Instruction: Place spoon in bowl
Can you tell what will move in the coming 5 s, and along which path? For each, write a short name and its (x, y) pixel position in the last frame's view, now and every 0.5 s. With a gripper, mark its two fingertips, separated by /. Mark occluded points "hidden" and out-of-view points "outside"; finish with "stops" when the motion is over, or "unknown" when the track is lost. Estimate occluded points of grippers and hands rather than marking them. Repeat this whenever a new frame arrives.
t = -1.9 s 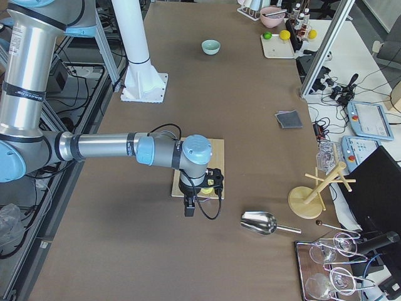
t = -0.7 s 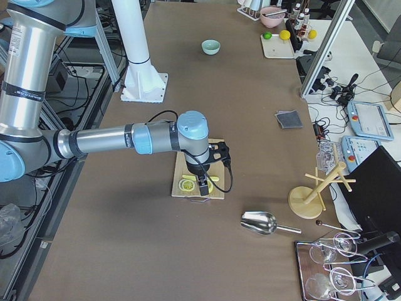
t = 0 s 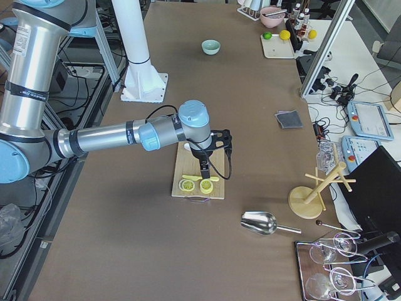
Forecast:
pale green bowl: (211, 47) (211, 47) (211, 47) (211, 48) (211, 60) (211, 72) (212, 81) (212, 84) (212, 88) stops
robot's left gripper: (229, 4)/(224, 7) (218, 22)/(215, 24) (211, 39)/(208, 42) (209, 49)/(208, 50) (214, 54)/(214, 54) (215, 70)/(215, 70) (211, 84)/(211, 84) (213, 84)/(213, 86) (230, 51)/(229, 55) (237, 21)/(234, 25) (236, 18)/(233, 22)
robot's right gripper: (206, 157)/(207, 176) (206, 150)/(205, 167) (204, 145)/(201, 161) (203, 145)/(201, 161) (203, 145)/(201, 160) (204, 144)/(202, 160) (204, 144)/(202, 160) (204, 144)/(202, 160) (204, 144)/(201, 159) (204, 141)/(199, 155) (203, 144)/(199, 153)

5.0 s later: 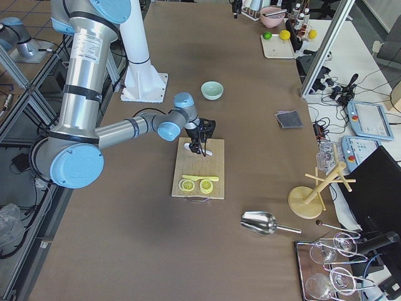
white spoon: (197, 149) (197, 149) (197, 148) (198, 146) (204, 123) (210, 105) (212, 99) (215, 94) stops
robot's left gripper: (236, 18)/(233, 22) (236, 18)/(232, 22) (236, 18)/(232, 22) (236, 18)/(232, 22) (236, 18)/(232, 22) (235, 18)/(232, 22) (235, 18)/(231, 22) (235, 19)/(231, 22) (235, 19)/(231, 23) (236, 16)/(231, 21) (237, 3)/(233, 8)
robot's right gripper: (203, 144)/(199, 153) (202, 148)/(199, 155) (201, 149)/(199, 154) (201, 146)/(200, 149) (209, 125)/(208, 127) (214, 101)/(213, 102) (217, 88)/(216, 90) (221, 82)/(215, 89) (227, 84)/(222, 95) (226, 116)/(228, 129) (217, 153)/(221, 170)

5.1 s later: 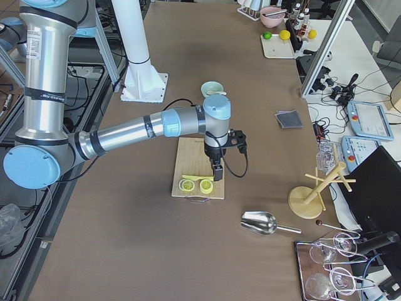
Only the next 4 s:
robot's left gripper: (236, 0)/(232, 5) outside/(222, 5) outside/(216, 4) outside/(217, 2) outside/(217, 1) stops
robot's right gripper: (211, 162)/(215, 181) (192, 183)/(191, 204) (186, 188)/(184, 210) (186, 187)/(184, 209) (186, 188)/(184, 210) (187, 186)/(184, 208) stops

